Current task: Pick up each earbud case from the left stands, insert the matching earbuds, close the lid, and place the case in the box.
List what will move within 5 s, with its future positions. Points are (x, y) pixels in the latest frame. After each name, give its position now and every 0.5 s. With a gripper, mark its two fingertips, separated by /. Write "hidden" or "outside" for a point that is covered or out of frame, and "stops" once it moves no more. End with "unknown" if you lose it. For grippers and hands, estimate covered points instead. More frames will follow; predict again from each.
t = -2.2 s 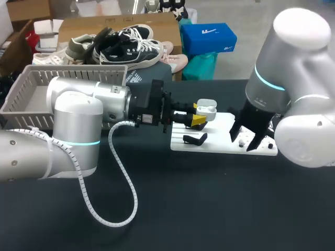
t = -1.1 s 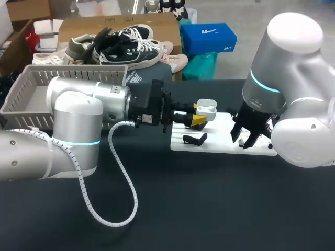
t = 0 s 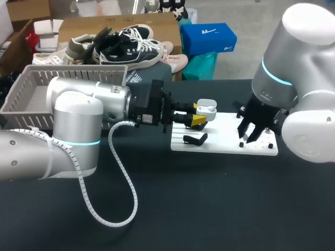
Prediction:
white earbud: (245, 138) (253, 123) (241, 100) (216, 97) (206, 98) (204, 99) (204, 101) (204, 104) (204, 105) stops
robot's right gripper: (244, 138)/(248, 141) (251, 123)/(256, 126) (240, 100)/(246, 102) (214, 98)/(220, 98) (203, 97)/(209, 97) (201, 98)/(207, 98) (202, 101)/(207, 101) (202, 103)/(207, 103) (201, 105)/(206, 105) stops

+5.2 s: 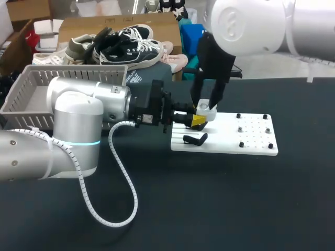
white earbud case: (206, 110) (206, 110) (206, 110) (206, 110) (206, 110) (206, 110) (206, 110) (206, 110) (206, 110) (204, 111) (197, 110)
robot's left gripper: (205, 112)/(205, 118) (205, 112)/(205, 118) (205, 112)/(205, 118) (205, 112)/(205, 118) (205, 112)/(205, 118) (205, 112)/(205, 118) (205, 112)/(205, 118) (205, 112)/(205, 118) (205, 112)/(205, 118) (205, 112)/(205, 118) (197, 109)/(197, 115)
robot's right gripper: (197, 107)/(209, 108) (195, 103)/(213, 104) (206, 104)/(226, 104) (212, 111)/(231, 112) (210, 113)/(227, 114) (204, 111)/(229, 113) (207, 88)/(239, 96) (211, 94)/(243, 102) (213, 99)/(245, 107) (214, 93)/(246, 102) (233, 95)/(266, 103)

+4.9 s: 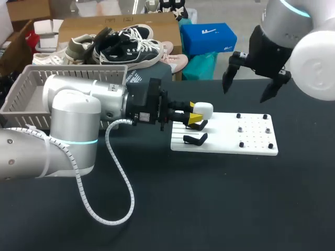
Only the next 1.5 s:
white earbud case: (203, 111) (173, 105) (138, 99) (110, 95)
robot's left gripper: (201, 111)/(201, 117) (170, 105)/(171, 111) (125, 104)/(128, 108) (102, 96)/(107, 100)
robot's right gripper: (228, 92)/(261, 100) (246, 97)/(279, 107) stops

